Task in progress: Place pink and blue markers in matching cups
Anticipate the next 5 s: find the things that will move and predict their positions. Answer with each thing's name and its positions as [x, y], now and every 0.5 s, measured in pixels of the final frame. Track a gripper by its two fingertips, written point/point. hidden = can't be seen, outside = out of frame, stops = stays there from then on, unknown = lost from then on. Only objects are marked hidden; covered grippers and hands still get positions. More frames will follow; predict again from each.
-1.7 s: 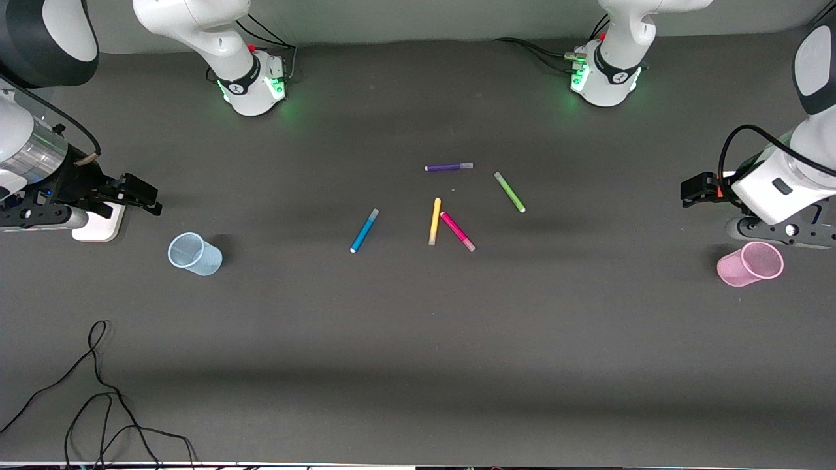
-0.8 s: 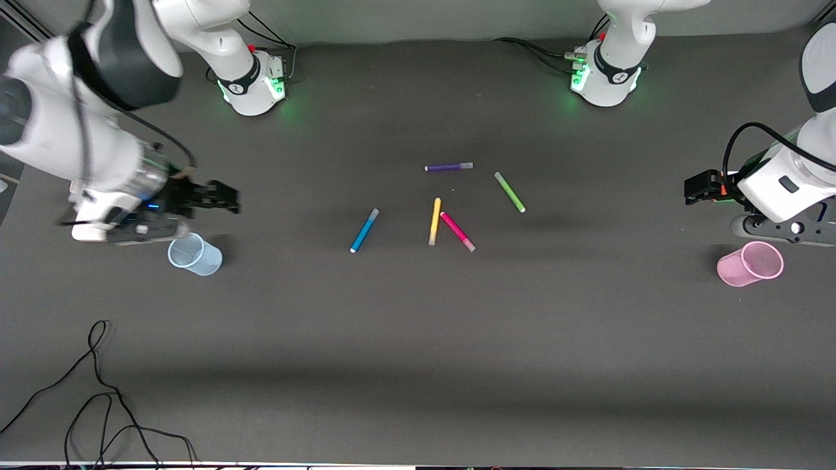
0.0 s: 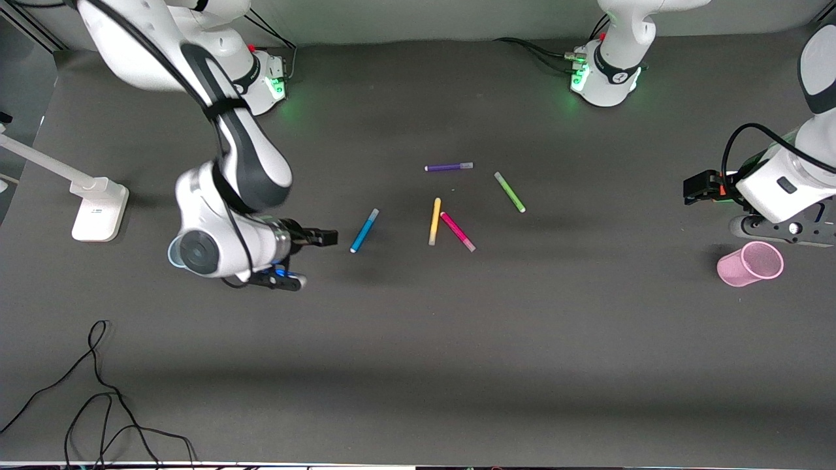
blue marker: [364, 231] [364, 231] [364, 231] [327, 231] [283, 230] [249, 230] hidden hidden hidden [189, 259] [189, 259]
yellow marker: [434, 221] [434, 221] [434, 221] [434, 221] [434, 221] [434, 221] [434, 221] [434, 221] [418, 222] [397, 225] [398, 225]
robot's left gripper: [689, 200]/[742, 205] [688, 199]/[742, 205] [662, 201]/[714, 201] [568, 231]/[611, 217] [488, 250]/[520, 228] [459, 250]/[484, 228] [452, 245]/[473, 225] [450, 244]/[467, 228] [457, 242]/[462, 238] [484, 243]/[489, 240] [555, 232]/[563, 230]
robot's right gripper: [299, 229]/[333, 233] [332, 231]/[361, 242] [343, 238]/[363, 248] [355, 241]/[360, 244] [294, 243]/[300, 245] [220, 248]/[228, 249] [168, 261]/[176, 261] [158, 269]/[166, 269] [151, 268]/[178, 265] [136, 265]/[179, 262] [135, 258]/[179, 253]

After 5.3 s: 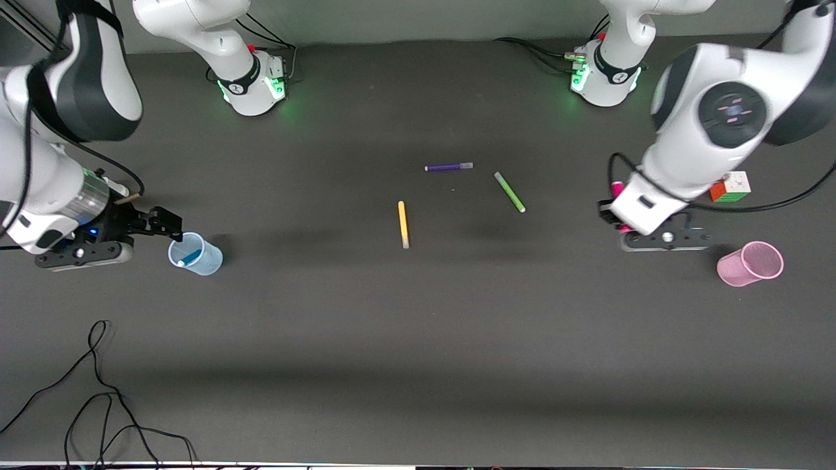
pink marker: [620, 209] [682, 231] [758, 235] [776, 240] [764, 248] [757, 255] [754, 258] stops
robot's left gripper: [615, 225]/[623, 225] [680, 228]/[689, 231] [758, 232]/[766, 239] [768, 238]/[773, 245] [753, 246]/[758, 253] [741, 248]/[745, 255] [748, 239]/[771, 271] [787, 231]/[817, 270] [792, 197]/outside [714, 196]/[766, 219] [662, 191]/[714, 198]
robot's right gripper: [135, 245]/[180, 238] [110, 215]/[158, 207] [116, 214]/[164, 206] [119, 217]/[167, 208] [120, 217]/[167, 208] [114, 215]/[162, 207] [113, 214]/[161, 206] [111, 215]/[159, 207] [101, 200]/[150, 192] [95, 191]/[145, 183] [96, 192]/[145, 184]

